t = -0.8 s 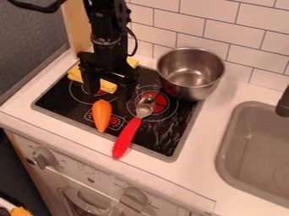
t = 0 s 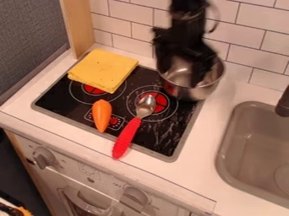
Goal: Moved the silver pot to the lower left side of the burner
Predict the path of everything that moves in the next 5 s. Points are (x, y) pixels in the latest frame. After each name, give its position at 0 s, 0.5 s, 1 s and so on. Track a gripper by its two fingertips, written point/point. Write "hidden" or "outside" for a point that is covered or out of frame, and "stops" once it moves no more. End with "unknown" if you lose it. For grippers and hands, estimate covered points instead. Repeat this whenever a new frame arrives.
silver pot: (191, 74) (192, 74) (192, 74) (193, 73) (193, 73) (193, 72) (193, 72) (194, 72) (195, 72) (152, 79) (109, 86)
black robot gripper: (163, 73)/(195, 87) (182, 78)/(205, 89) (200, 83)/(214, 92) (215, 87)/(223, 93) (217, 86)/(224, 92) (218, 82)/(226, 87) (219, 80)/(228, 87) (220, 81)/(229, 88) (220, 83)/(229, 88) (179, 86)/(188, 92) (137, 90)/(146, 96)

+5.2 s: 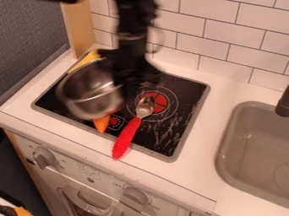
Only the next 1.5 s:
silver pot: (91, 89) (84, 99) (80, 105) (79, 106)
orange toy carrot: (102, 115) (104, 130) (106, 139) (106, 140)
black robot gripper: (120, 92)/(129, 97) (70, 110)/(96, 122) (40, 121)/(76, 137) (42, 120)/(76, 137)

